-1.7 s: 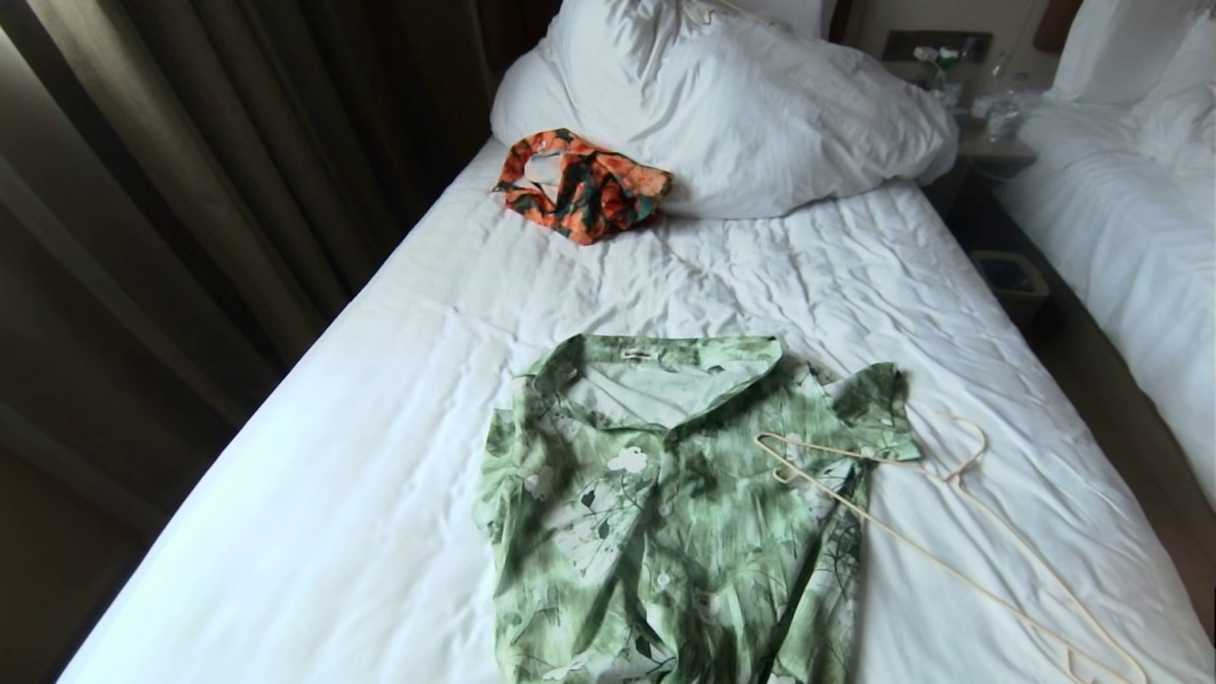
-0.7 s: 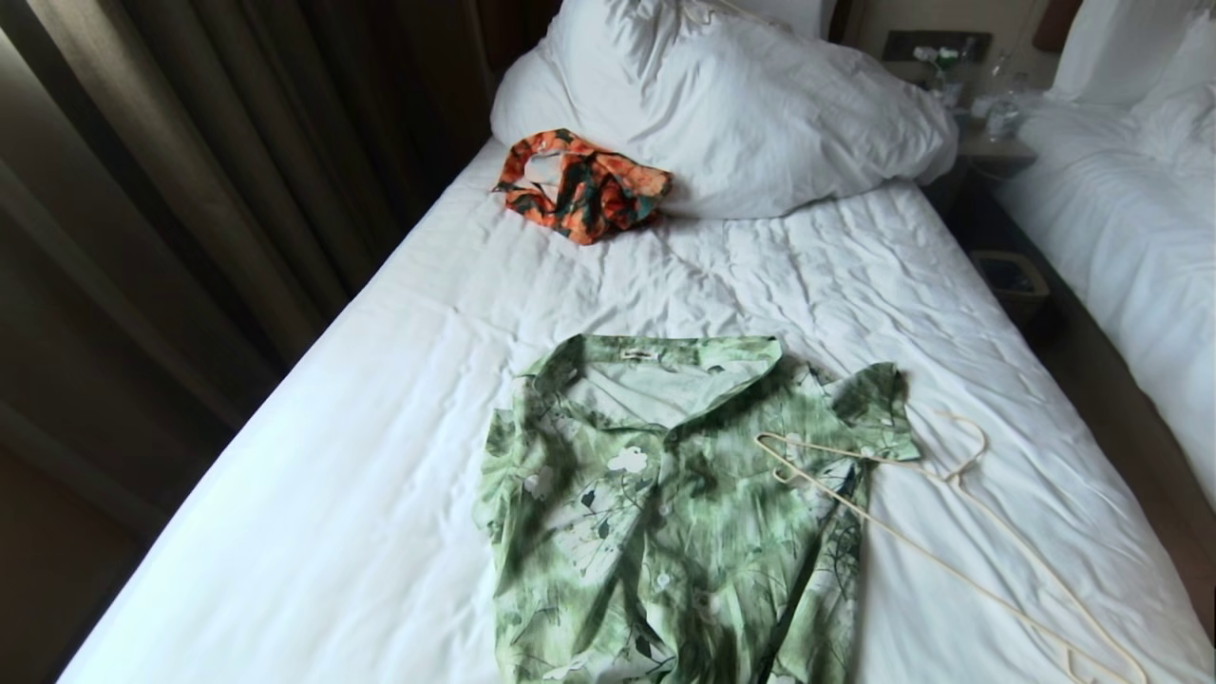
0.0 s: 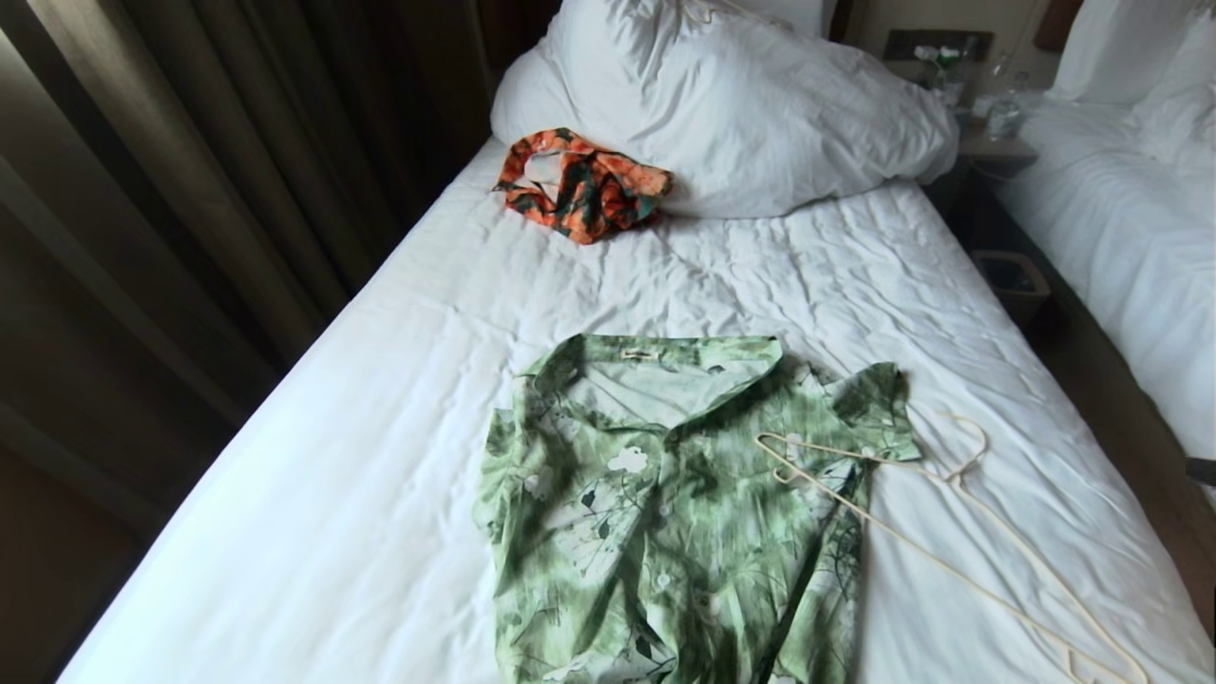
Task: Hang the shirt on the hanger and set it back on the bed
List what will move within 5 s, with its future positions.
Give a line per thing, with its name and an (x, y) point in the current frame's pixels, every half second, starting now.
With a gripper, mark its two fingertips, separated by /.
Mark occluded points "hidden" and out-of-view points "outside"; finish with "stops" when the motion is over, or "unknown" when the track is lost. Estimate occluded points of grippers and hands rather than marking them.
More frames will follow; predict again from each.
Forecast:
robot's right gripper: (1169, 456)/(1170, 457) (1020, 485)/(1021, 486) (1018, 542)/(1019, 543) (1042, 527)/(1066, 544) (1044, 518)/(1069, 543) (1016, 528)/(1026, 547) (1000, 556)/(1003, 565) (979, 568)/(979, 573) (976, 568)/(976, 570) (980, 567)/(980, 568) (994, 555)/(994, 555)

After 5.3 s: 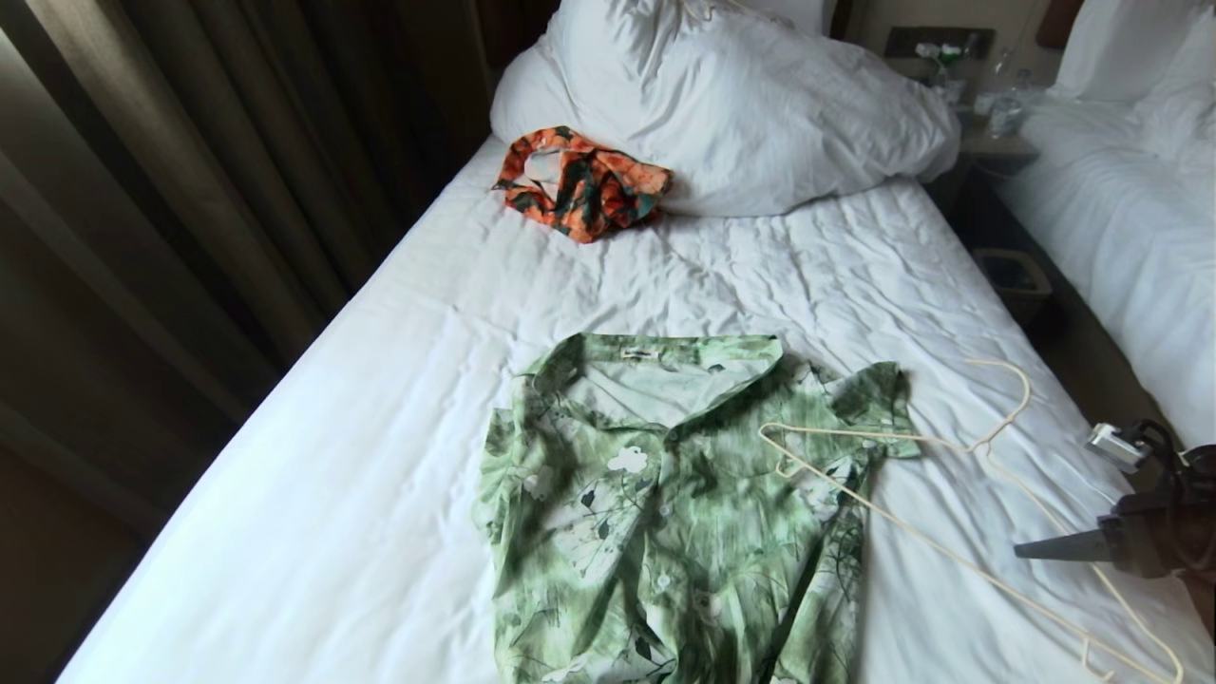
cream wire hanger: (975, 519) (982, 481) (974, 447) (975, 400) (962, 357) (932, 319) (915, 290) (912, 291) stops
robot's left gripper: outside outside outside outside outside (137, 626)/(139, 626) (410, 462)/(412, 462) (564, 404)/(568, 403) (553, 407)/(591, 394) (545, 406)/(594, 389) (531, 419)/(585, 400)
robot's right gripper: (1007, 545)/(1007, 545) (1027, 520)/(1026, 518) (1016, 494)/(1015, 490) (1040, 449)/(1038, 445) (1025, 424)/(1024, 420) (999, 387)/(998, 383) (988, 365)/(986, 361) stops

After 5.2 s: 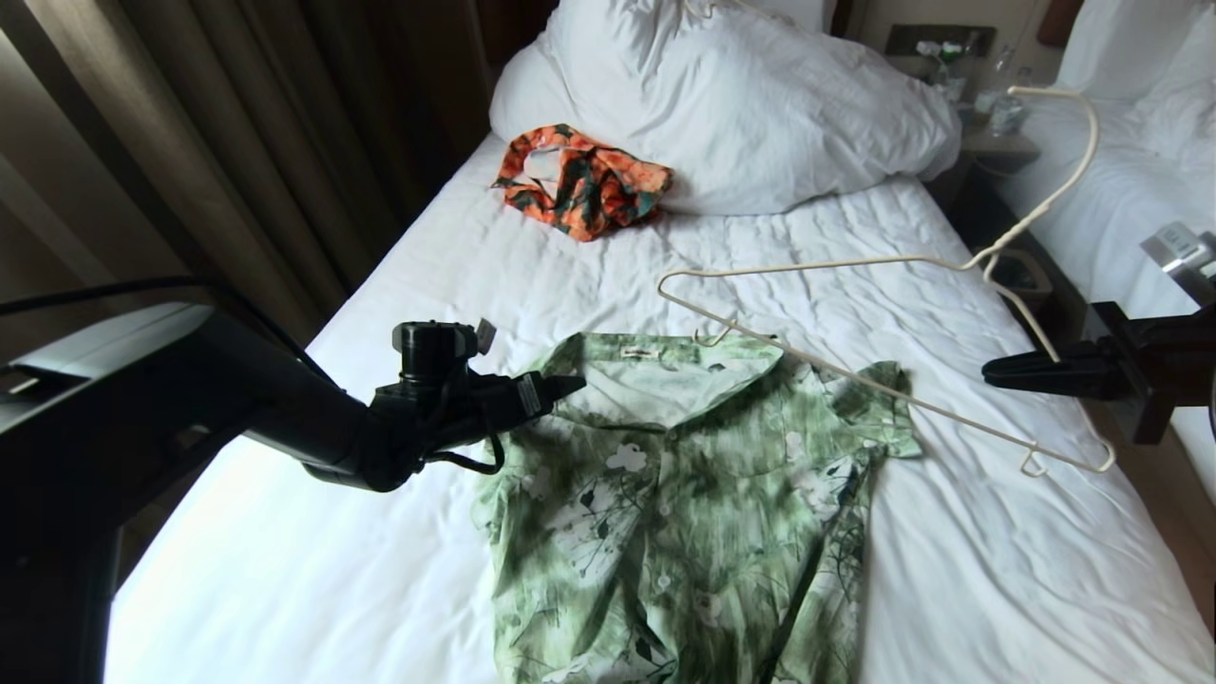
green floral shirt: (686, 521) (686, 521) (686, 521) (686, 519) (686, 515) (688, 513) (688, 513) (694, 511) (703, 503) (705, 486) (706, 470)
cream wire hanger: (906, 298) (906, 298) (906, 298) (902, 312) (871, 321) (846, 326) (805, 346) (782, 342) (776, 322) (771, 304) (767, 286)
robot's left gripper: (530, 405)/(583, 385) (544, 398)/(597, 378) (568, 384)/(596, 373) (581, 375)/(582, 374) (579, 353)/(581, 352) (598, 326)/(600, 325) (613, 325)/(615, 324) (666, 317)/(669, 316) (728, 298)/(731, 297) (832, 272)/(836, 271) (916, 279)/(921, 278)
robot's right gripper: (976, 367)/(975, 364) (976, 367)/(975, 363) (976, 366)/(975, 362) (972, 377)/(971, 373) (934, 380)/(933, 376) (909, 373)/(909, 370) (868, 386)/(868, 383) (855, 386)/(854, 383) (839, 361)/(838, 358) (803, 345)/(802, 342) (807, 334)/(805, 331)

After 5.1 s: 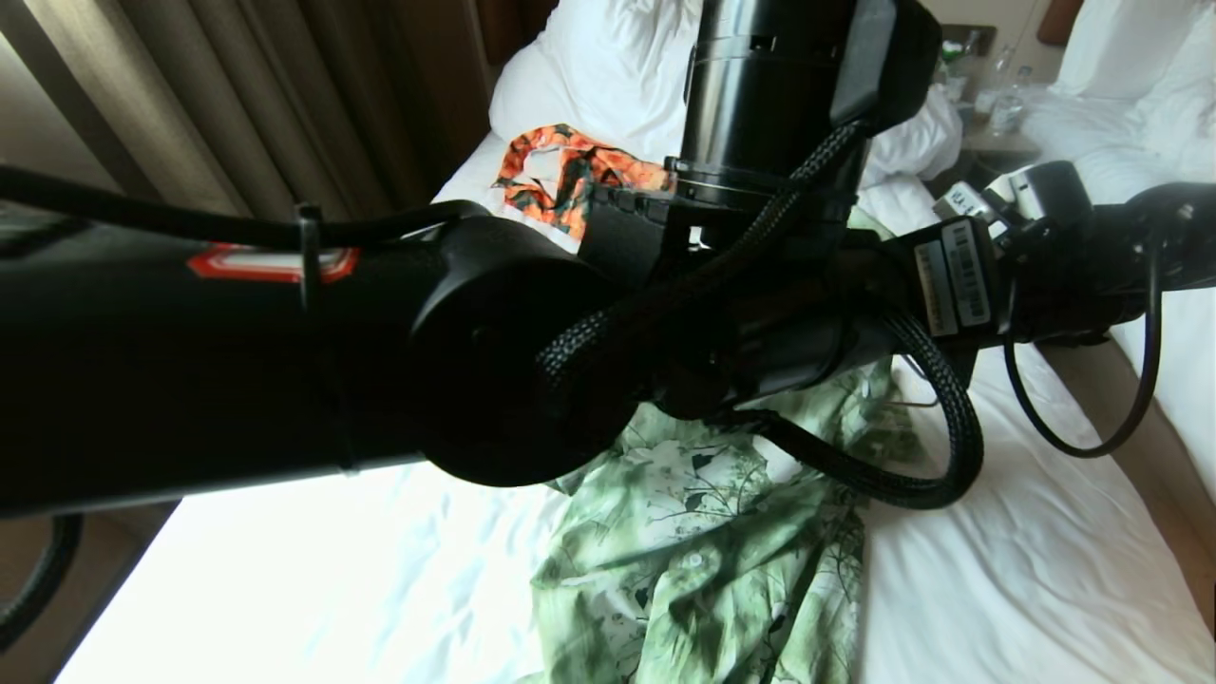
green floral shirt: (707, 466) (704, 466) (693, 466) (670, 462) (640, 457) (601, 458) (557, 467) (548, 469) (538, 475) (542, 477) (551, 477)
cream wire hanger: (766, 281) (764, 277) (762, 277) (746, 270) (707, 258) (668, 256) (635, 266) (629, 266) (633, 268) (633, 274) (635, 279)
robot's left gripper: (926, 293)/(932, 292) (876, 336)/(968, 327) (819, 435)/(963, 437) (681, 387)/(787, 386) (348, 210)/(350, 210) (321, 237)/(362, 246) (440, 252)/(533, 286) (493, 271)/(608, 343) (529, 280)/(648, 374) (551, 291)/(672, 394) (577, 312)/(662, 390)
robot's right gripper: (809, 338)/(807, 334) (814, 341)/(813, 336) (812, 336)/(810, 332) (806, 332)/(804, 327) (772, 324)/(771, 319) (736, 335)/(734, 330) (707, 352)/(705, 346) (706, 355)/(704, 349) (712, 370)/(709, 363) stops

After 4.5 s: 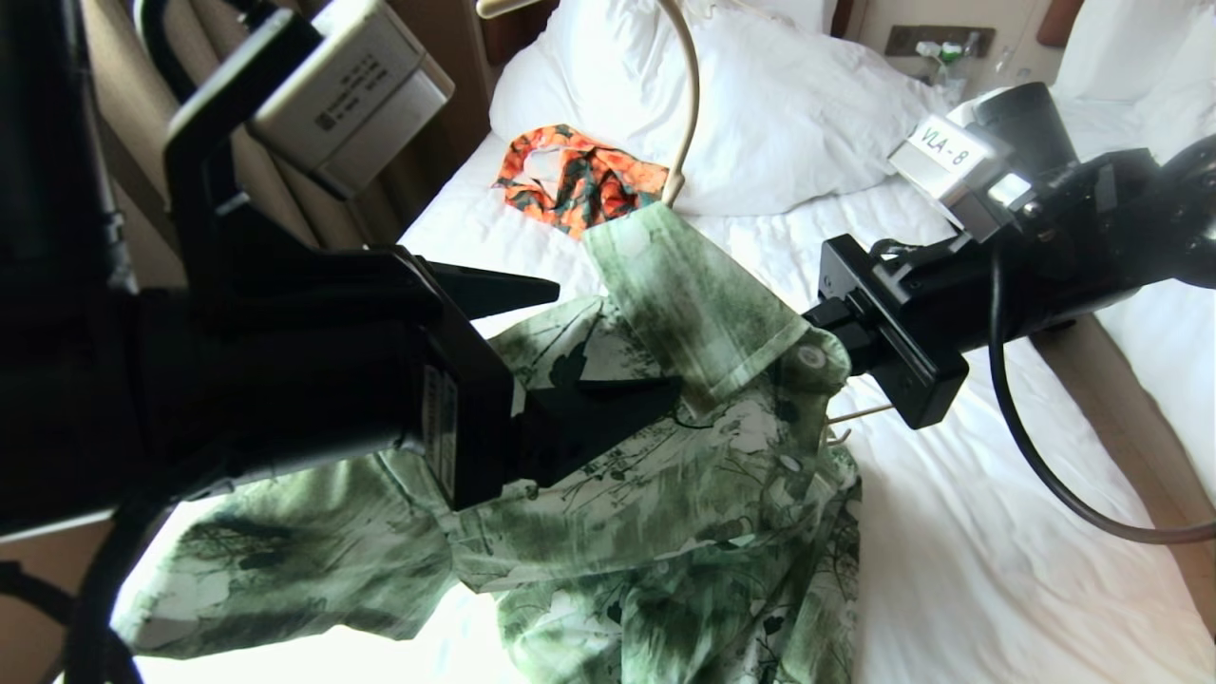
green floral shirt: (541, 477) (550, 477) (556, 485) (561, 493) (565, 490) (561, 457) (544, 432) (519, 414) (494, 397) (488, 389) (504, 389)
cream wire hanger: (633, 274) (635, 279) (637, 279) (639, 278) (641, 260) (629, 205) (595, 176) (572, 150) (550, 124) (550, 114) (572, 114)
robot's left gripper: (550, 290)/(671, 392) (574, 310)/(665, 393) (612, 346)/(618, 352) (610, 346)/(617, 352) (622, 332)/(629, 338) (624, 284)/(632, 290) (577, 241)/(586, 245) (539, 176)/(547, 178) (527, 157)/(535, 158) (536, 149)/(544, 151) (566, 166)/(575, 168)
robot's right gripper: (717, 368)/(714, 361) (721, 368)/(718, 361) (726, 362)/(723, 356) (745, 385)/(719, 329) (839, 333)/(787, 243) (916, 245)/(877, 224) (959, 386)/(951, 363) (943, 371)/(944, 372) (788, 380)/(788, 381) (664, 399)/(689, 417) (643, 384)/(693, 434)

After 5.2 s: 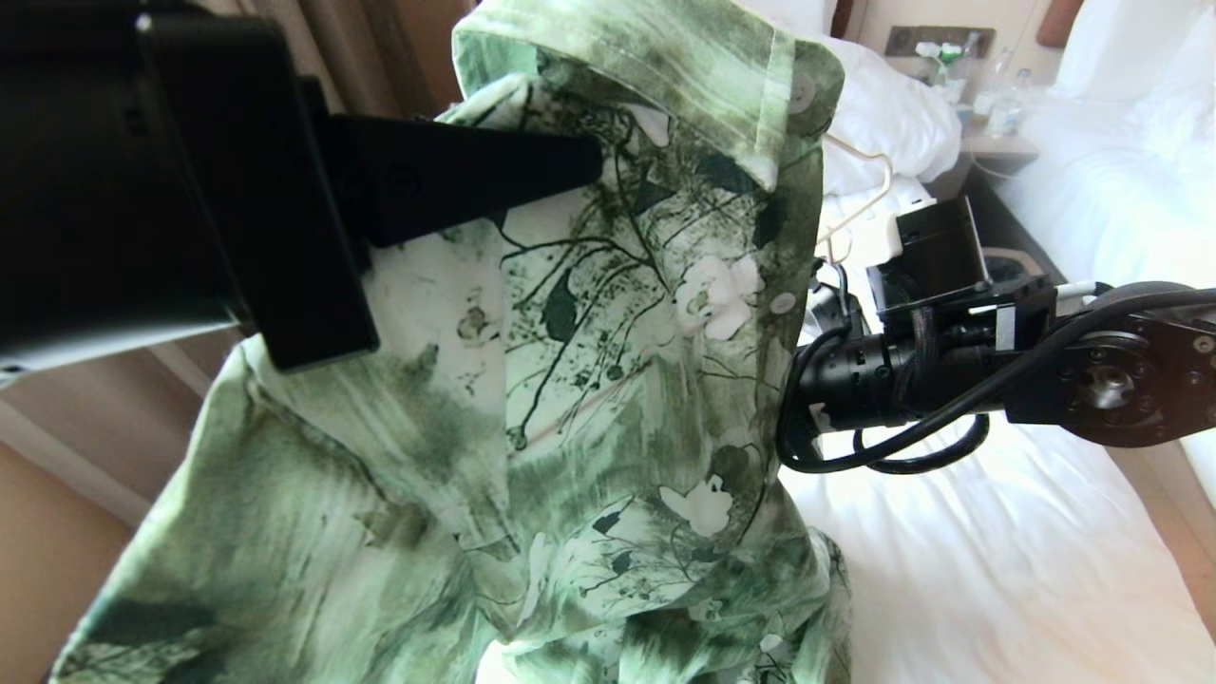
green floral shirt: (511, 389) (518, 389) (523, 392) (525, 400) (555, 417) (586, 434) (620, 456) (665, 490) (695, 515) (676, 513) (712, 526)
cream wire hanger: (581, 112) (591, 110) (589, 112) (573, 124) (583, 156) (593, 189) (611, 231) (647, 299) (663, 337) (603, 335) (646, 361)
robot's left gripper: (576, 160)/(585, 162) (598, 152)/(607, 154) (589, 167)/(598, 168) (568, 184)/(576, 186) (605, 288)/(613, 291) (609, 281)/(618, 285) (608, 313)/(617, 317) (647, 377)/(656, 383) (669, 411)/(678, 417) (622, 415)/(631, 421) (653, 444)/(662, 451)
robot's right gripper: (641, 379)/(695, 439) (645, 395)/(683, 436) (690, 397)/(692, 399) (753, 359)/(754, 360) (795, 301)/(796, 303) (814, 286)/(815, 288) (818, 288)/(820, 290) (827, 276)/(828, 277) (833, 280)/(834, 281) (844, 261)/(846, 262) (839, 257)/(840, 258)

